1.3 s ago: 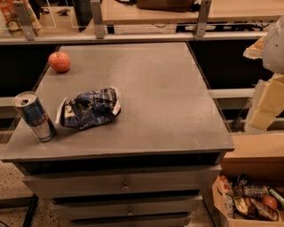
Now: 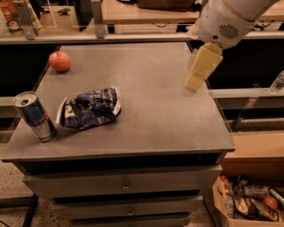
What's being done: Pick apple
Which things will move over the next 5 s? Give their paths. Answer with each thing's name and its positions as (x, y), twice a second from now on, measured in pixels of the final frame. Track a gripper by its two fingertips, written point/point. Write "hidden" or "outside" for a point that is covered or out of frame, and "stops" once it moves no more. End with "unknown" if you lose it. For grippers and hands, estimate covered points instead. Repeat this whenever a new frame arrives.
robot gripper with yellow fingers: (186, 94)/(188, 78) (156, 89)/(157, 73) (126, 83)/(126, 69) (120, 77)/(120, 62) (114, 70)/(114, 56) (106, 65)/(107, 52) (101, 63)/(103, 49) (95, 64)/(96, 50) (83, 66)/(85, 51) (72, 67)/(74, 52) (65, 71)/(66, 55)

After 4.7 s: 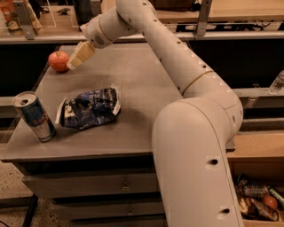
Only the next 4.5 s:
robot gripper with yellow fingers: (70, 68)/(72, 53) (63, 72)/(65, 56) (58, 74)/(60, 57) (55, 75)/(58, 58) (53, 77)/(56, 59) (53, 76)/(55, 60) (51, 70)/(55, 59) (51, 70)/(55, 58) (54, 70)/(57, 58) (56, 66)/(59, 53)

